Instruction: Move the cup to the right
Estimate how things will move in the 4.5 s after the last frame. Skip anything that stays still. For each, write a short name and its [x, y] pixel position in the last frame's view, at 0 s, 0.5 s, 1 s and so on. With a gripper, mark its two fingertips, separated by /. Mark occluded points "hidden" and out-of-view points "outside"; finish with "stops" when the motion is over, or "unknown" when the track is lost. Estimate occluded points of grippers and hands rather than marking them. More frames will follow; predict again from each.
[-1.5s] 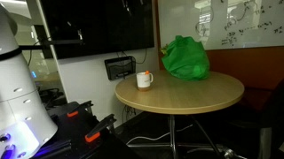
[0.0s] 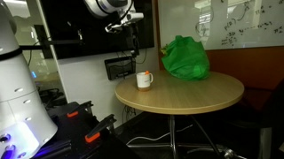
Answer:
white mug with tan base: [144, 82] [144, 82] [144, 82] [144, 82] [144, 81] [145, 80] [150, 76] [157, 75] [159, 81] [161, 85]
orange marker: [145, 79] [145, 79] [145, 79] [145, 79] [145, 79] [146, 78] [151, 72] [158, 72] [160, 78] [162, 82]
black robot gripper: [134, 57]/[138, 55] [136, 66]/[139, 63] [138, 74]/[141, 72] [139, 78]/[142, 76] [141, 80]/[142, 78] [143, 79]/[143, 78] [148, 74]/[149, 73] [154, 73]/[154, 72] [155, 79]/[156, 78] [157, 82]/[157, 80]

